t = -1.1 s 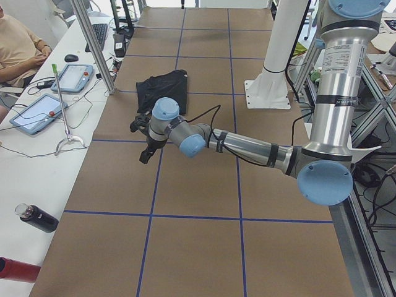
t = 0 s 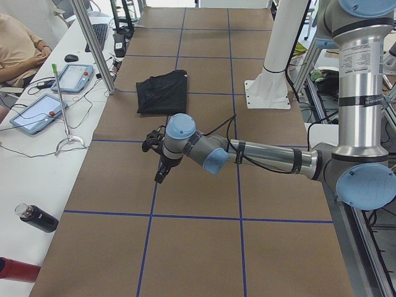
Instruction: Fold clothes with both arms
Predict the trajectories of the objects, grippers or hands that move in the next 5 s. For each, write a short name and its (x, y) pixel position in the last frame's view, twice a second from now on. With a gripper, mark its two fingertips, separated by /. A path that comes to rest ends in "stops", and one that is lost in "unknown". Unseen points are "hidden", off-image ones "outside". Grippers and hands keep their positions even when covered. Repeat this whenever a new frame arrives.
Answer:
robot's left gripper: (160, 180)/(172, 163) (159, 181)/(169, 164) (149, 184)/(157, 164) (153, 189)/(161, 169) (152, 185)/(161, 165) (154, 183)/(162, 163) stops

